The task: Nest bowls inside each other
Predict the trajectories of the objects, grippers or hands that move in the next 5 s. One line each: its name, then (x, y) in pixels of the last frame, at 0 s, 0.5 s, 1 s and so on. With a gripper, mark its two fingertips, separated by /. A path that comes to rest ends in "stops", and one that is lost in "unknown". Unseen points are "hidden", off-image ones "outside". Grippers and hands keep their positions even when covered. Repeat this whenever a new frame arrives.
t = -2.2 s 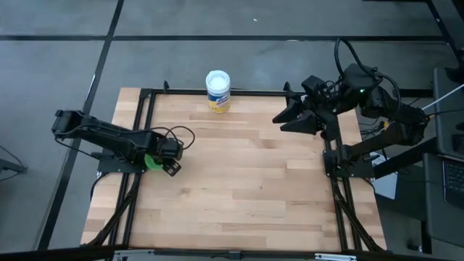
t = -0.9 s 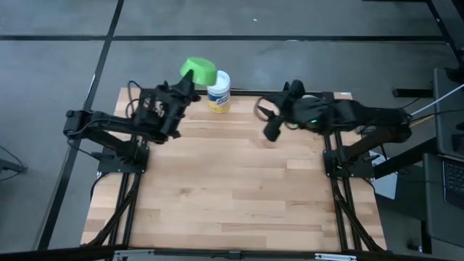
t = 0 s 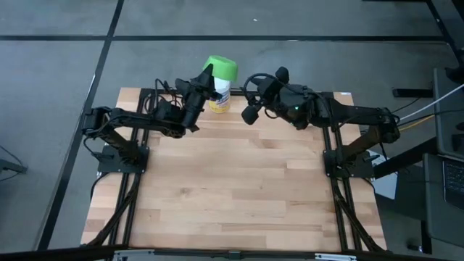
green bowl: (220, 68) (223, 66) (222, 62) (222, 58) (221, 56) (223, 58) (223, 60) (217, 63) (241, 69) (268, 78) (285, 85)
robot's left gripper: (212, 64)/(212, 64) (214, 63)/(214, 63) (216, 60)/(216, 60) (211, 53)/(211, 53) (211, 53)/(211, 53) (214, 55)/(214, 55) (215, 62)/(210, 61) (209, 76)/(201, 75) (204, 93)/(200, 96) (180, 87)/(178, 94) (174, 90)/(173, 98)
robot's right gripper: (241, 86)/(249, 77) (236, 87)/(243, 79) (229, 84)/(237, 77) (236, 77)/(244, 71) (237, 73)/(245, 67) (241, 65)/(249, 61) (241, 58)/(241, 58) (233, 55)/(233, 55) (248, 59)/(248, 59) (286, 89)/(286, 89) (300, 103)/(300, 103)

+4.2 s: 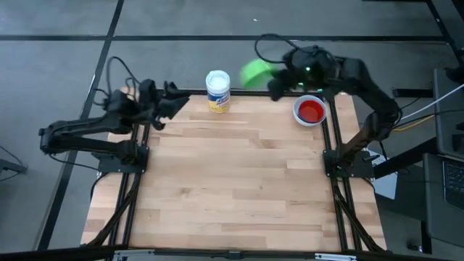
green bowl: (257, 73) (275, 81) (292, 88) (299, 90) (301, 90) (311, 97) (313, 98) (312, 104) (312, 109) hidden (312, 110)
robot's left gripper: (193, 93)/(190, 98) (175, 87)/(174, 95) (173, 92)/(171, 100) (164, 96)/(160, 106) (154, 91)/(151, 100) (154, 90)/(150, 98) (153, 86)/(149, 94) (156, 86)/(152, 94) (159, 88)/(156, 96) (190, 123)/(191, 130) (167, 105)/(166, 113)
robot's right gripper: (270, 72)/(270, 72) (290, 97)/(290, 97) (308, 106)/(308, 106) (312, 100)/(313, 100) (297, 102)/(297, 102) (309, 107)/(309, 107) (309, 111)/(309, 111) (309, 114)/(310, 117) (288, 70)/(288, 76) (275, 146)/(276, 145) (291, 125)/(291, 118)

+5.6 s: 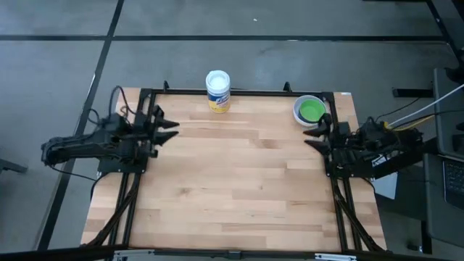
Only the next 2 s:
robot's right gripper: (305, 141)/(304, 133) (293, 150)/(293, 144) (292, 149)/(292, 142) (291, 146)/(291, 142) (291, 143)/(291, 139)

